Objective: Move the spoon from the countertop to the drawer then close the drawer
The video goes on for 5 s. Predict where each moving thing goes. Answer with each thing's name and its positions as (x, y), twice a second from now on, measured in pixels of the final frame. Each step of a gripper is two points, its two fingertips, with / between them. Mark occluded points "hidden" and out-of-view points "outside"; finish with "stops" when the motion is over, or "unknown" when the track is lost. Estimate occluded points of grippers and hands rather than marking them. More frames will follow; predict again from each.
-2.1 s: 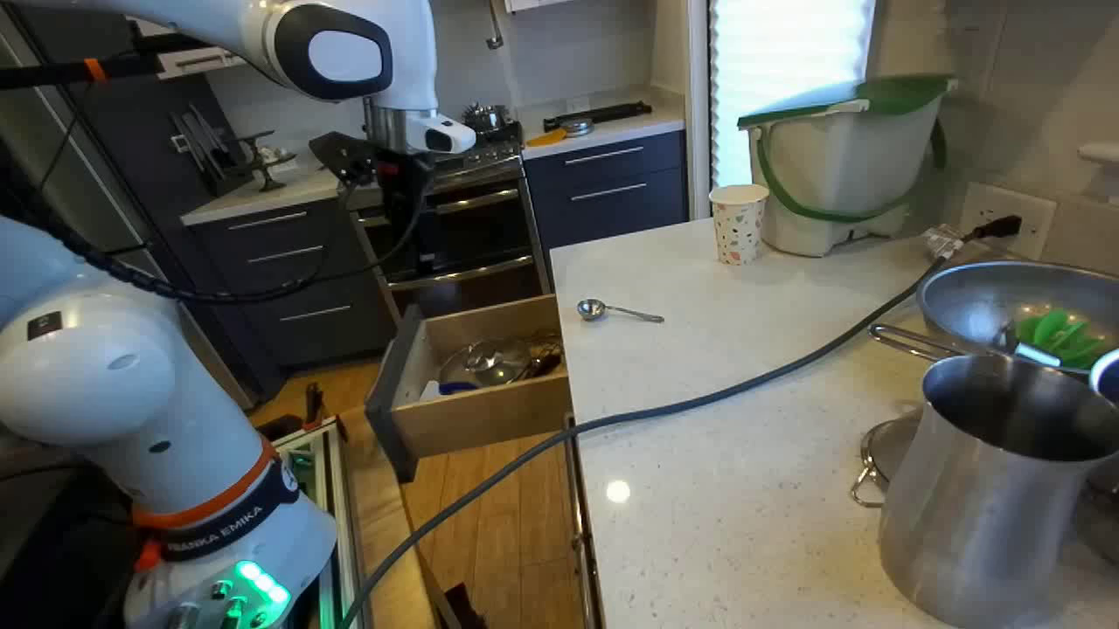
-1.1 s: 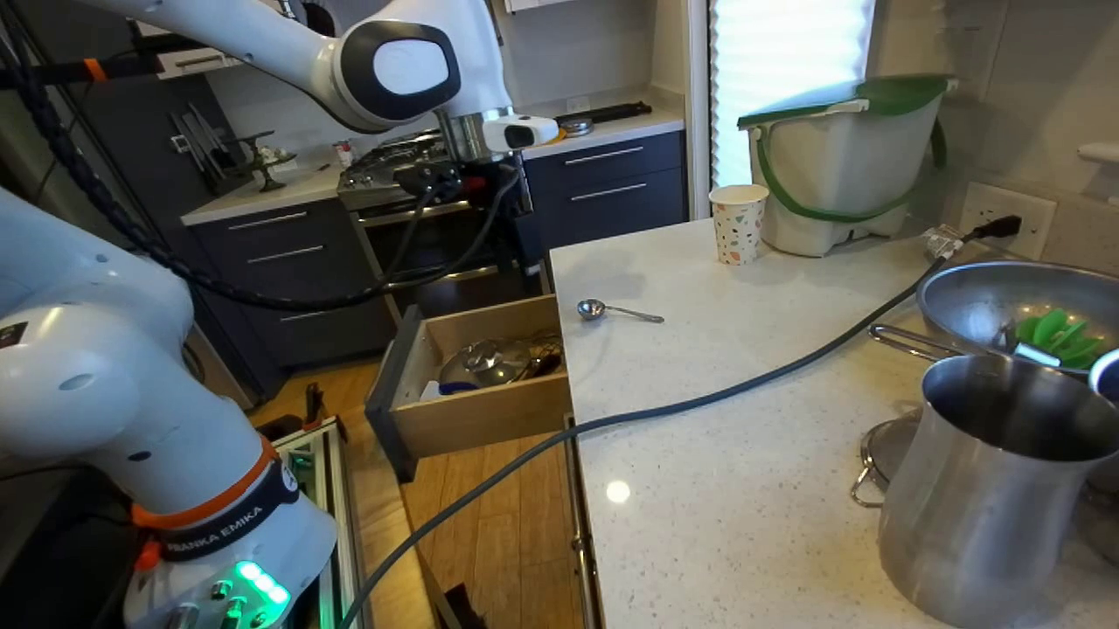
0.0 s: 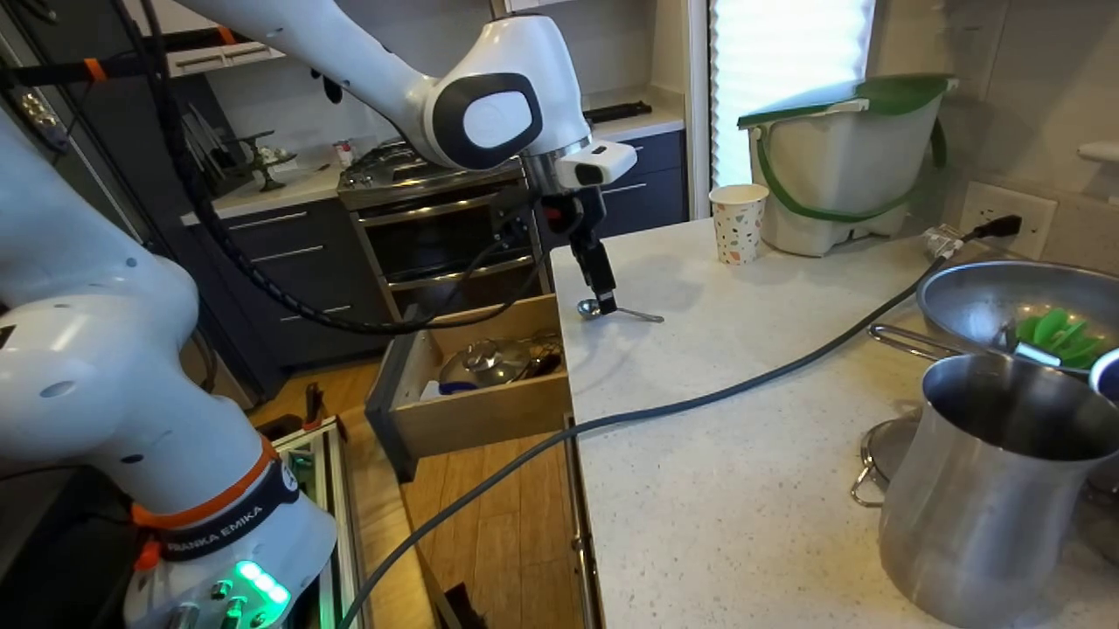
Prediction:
metal measuring spoon: (617, 313) (617, 313) (622, 310) (606, 293) (524, 275) (494, 304) (502, 348) (512, 363) stops
gripper: (610, 312)/(594, 286) (617, 320)/(606, 300) (616, 317)/(614, 312) (602, 304)/(600, 300) (517, 280)/(514, 277) (484, 310)/(480, 308) (495, 359)/(489, 357) (516, 381)/(510, 379) (530, 371)/(506, 362) (511, 318)/(475, 304) (463, 286)/(422, 275)

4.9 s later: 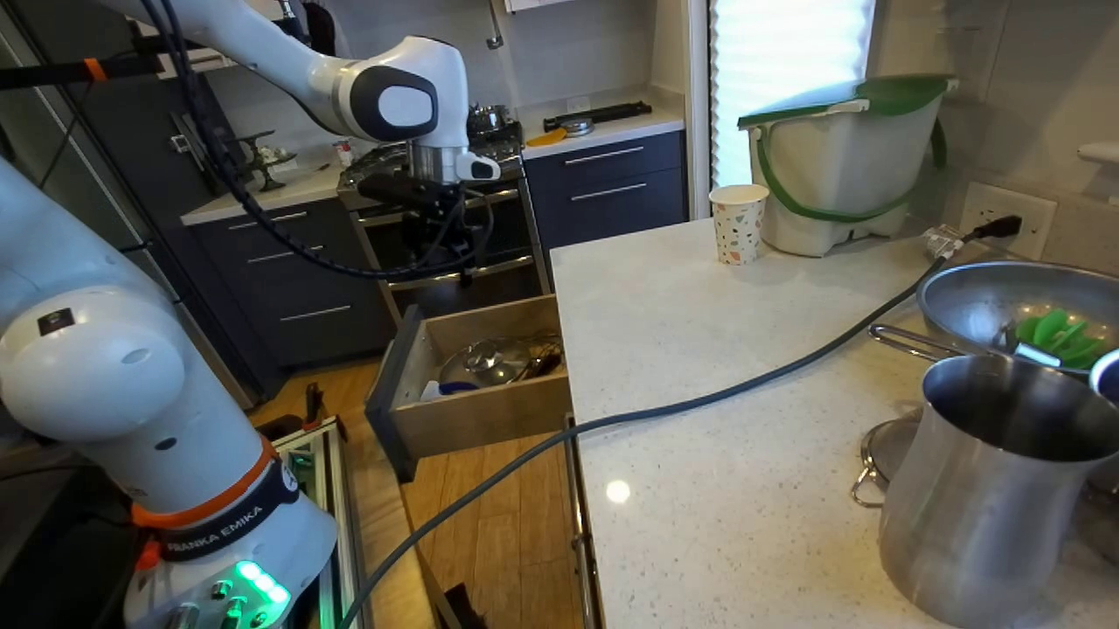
metal measuring spoon: (516, 363) (516, 363) (516, 363) (516, 363) (516, 363) (518, 363) (535, 360) (558, 356) hidden hidden hidden
wooden drawer with dark front: (476, 379) (476, 379) (476, 379) (476, 379) (476, 379) (478, 379) (496, 376) (524, 371) (545, 368) (565, 364) (585, 361)
gripper: (466, 287)/(426, 276) (463, 285)/(421, 274) (420, 288)/(371, 282) (401, 308)/(349, 308) (422, 321)/(373, 331) (442, 324)/(396, 338) (462, 317)/(419, 337) (488, 304)/(449, 329) (501, 301)/(466, 326) (513, 297)/(483, 324) (524, 291)/(498, 320)

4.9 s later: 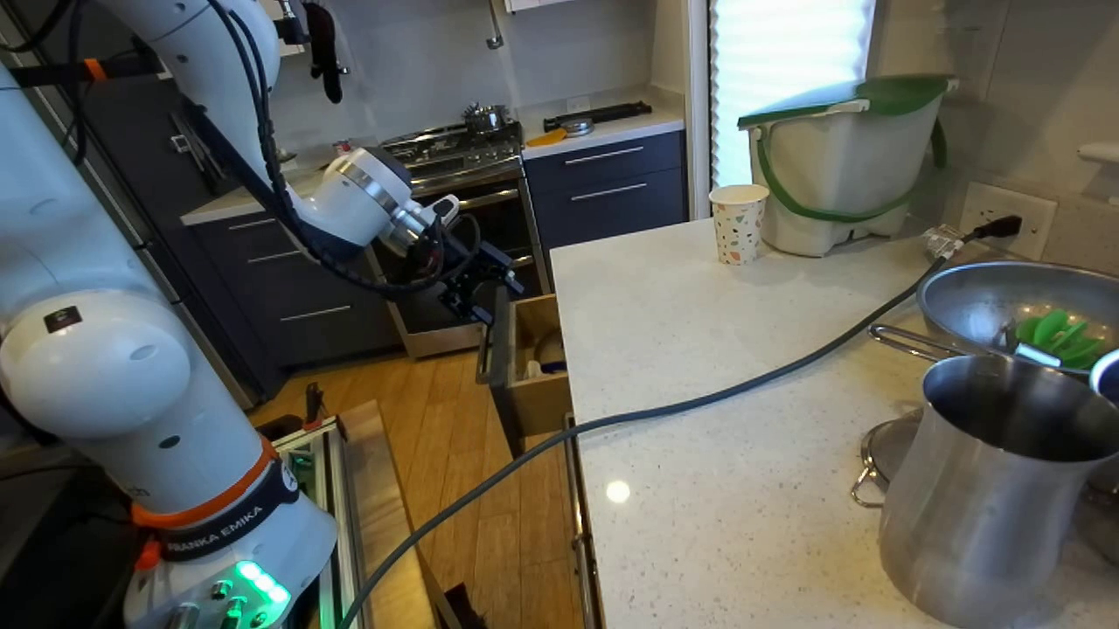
wooden drawer with dark front: (581, 362) (598, 358) (607, 356) (608, 356) (608, 356) (608, 356) (608, 356) (608, 356) (610, 356) (620, 354) (632, 353)
gripper: (521, 292)/(495, 321) (533, 281)/(511, 314) (540, 276)/(522, 311) (549, 276)/(532, 312) (559, 275)/(544, 311) (561, 276)/(545, 312) (547, 272)/(529, 307) (539, 282)/(516, 316) (542, 285)/(520, 320) (552, 287)/(531, 323) (565, 288)/(544, 325)

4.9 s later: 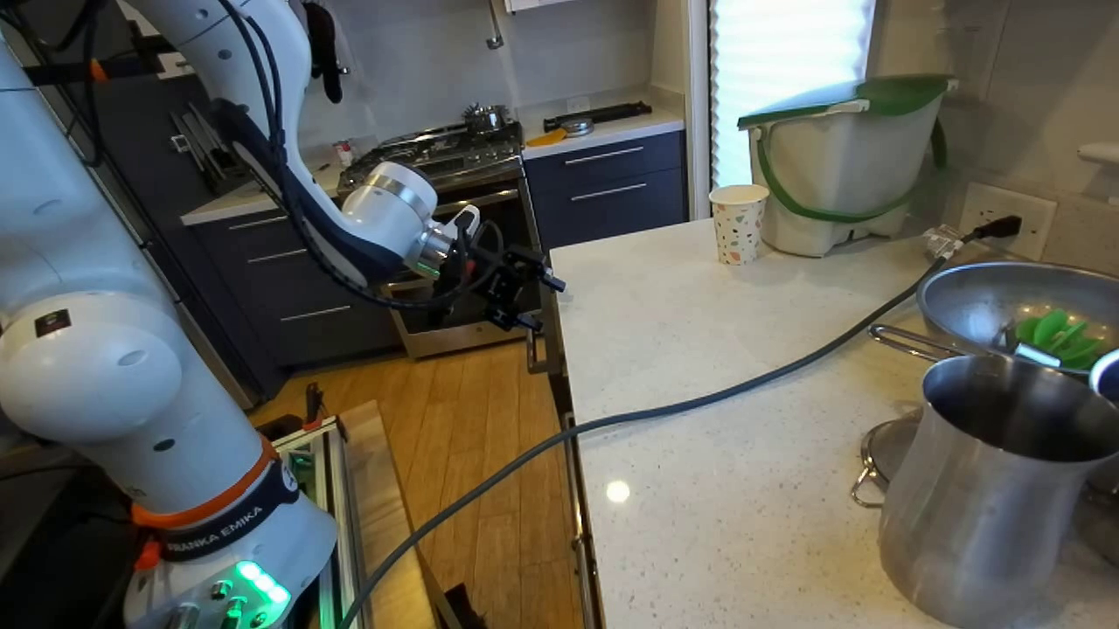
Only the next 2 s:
gripper: (563, 287)/(543, 325) (568, 283)/(547, 317) (555, 267)/(531, 289) (528, 263)/(507, 264) (491, 248)/(477, 241)

